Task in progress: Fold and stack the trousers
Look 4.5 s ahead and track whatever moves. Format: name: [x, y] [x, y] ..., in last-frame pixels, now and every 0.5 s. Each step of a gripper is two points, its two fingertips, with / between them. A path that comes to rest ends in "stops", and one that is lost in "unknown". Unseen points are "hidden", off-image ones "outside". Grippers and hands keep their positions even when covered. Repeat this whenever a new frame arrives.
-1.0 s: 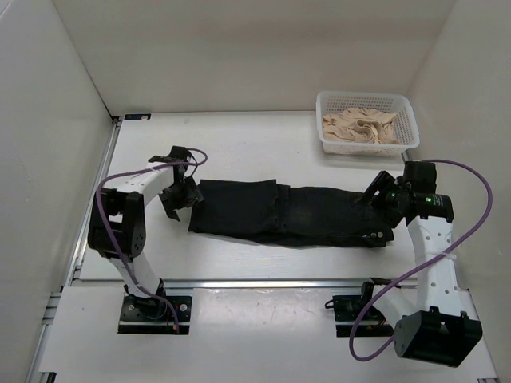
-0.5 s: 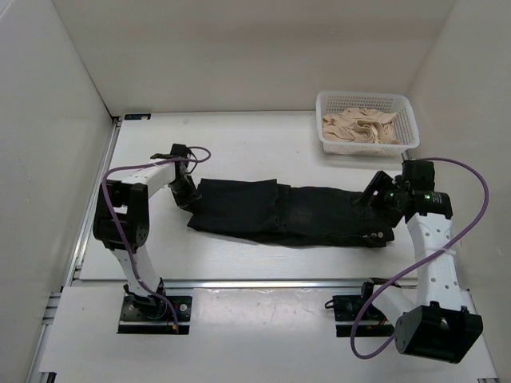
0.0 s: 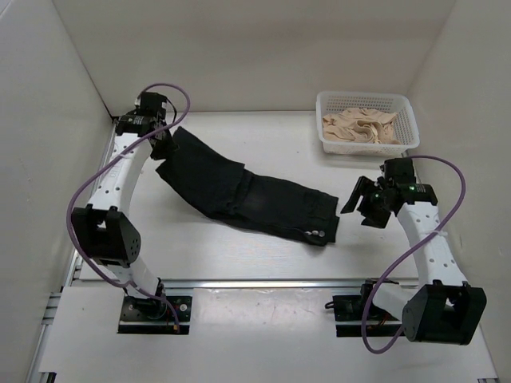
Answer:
black trousers: [246, 195] [249, 195] [265, 202] [273, 205] [279, 205] [282, 205] [278, 209] [273, 214] stops
robot's left gripper: [170, 157]/[170, 157] [212, 143]/[212, 143] [269, 171]/[269, 171] [297, 185]/[297, 185] [314, 195]/[314, 195] [308, 201]/[332, 200] [254, 168]/[254, 168] [241, 216]/[241, 216] [255, 181]/[255, 181] [235, 182]/[257, 180]
robot's right gripper: [343, 211]/[361, 221] [336, 223]/[342, 226] [324, 228]/[324, 228] [320, 225]/[320, 225] [320, 225]/[320, 225] [326, 225]/[328, 226] [338, 197]/[338, 198] [313, 228]/[313, 228] [312, 193]/[312, 193] [310, 172]/[332, 176]

